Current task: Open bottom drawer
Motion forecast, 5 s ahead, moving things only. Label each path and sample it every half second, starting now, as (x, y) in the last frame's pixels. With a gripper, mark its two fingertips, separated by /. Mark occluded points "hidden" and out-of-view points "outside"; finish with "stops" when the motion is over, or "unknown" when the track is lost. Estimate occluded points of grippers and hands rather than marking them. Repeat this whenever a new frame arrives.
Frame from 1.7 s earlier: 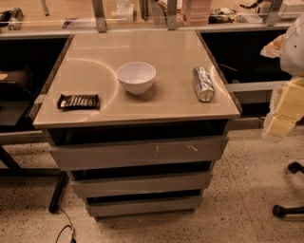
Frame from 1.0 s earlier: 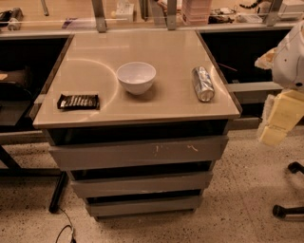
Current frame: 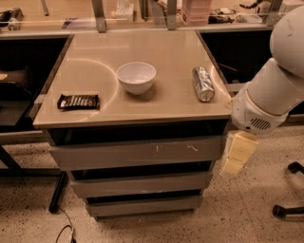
robot gripper with yellow fingers: (227, 176)/(227, 104) (212, 197)/(213, 129) (197, 217)/(199, 153) (185, 233)/(189, 174) (178, 237)/(187, 187) (173, 241)/(184, 197) (172, 241)/(182, 201) (169, 240)/(179, 201) (166, 233)/(177, 196) (165, 232)/(176, 196) (166, 230)/(178, 196)

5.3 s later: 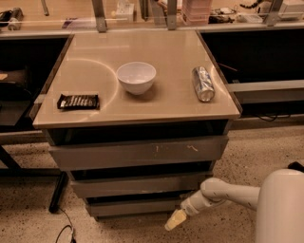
gray drawer: (143, 194) (143, 194) (143, 194) (143, 194) (143, 195) (143, 197) (143, 199) (144, 204) (144, 209) (145, 214) (145, 217)
robot gripper with yellow fingers: (168, 228)/(181, 196) (169, 226)/(183, 195) (170, 223)/(185, 193) (168, 223)/(183, 193) (168, 224)/(181, 195) (169, 228)/(182, 197) (171, 232)/(184, 200) (175, 236)/(187, 204) (177, 241)/(188, 208) (178, 241)/(187, 211) (182, 241)/(191, 220)

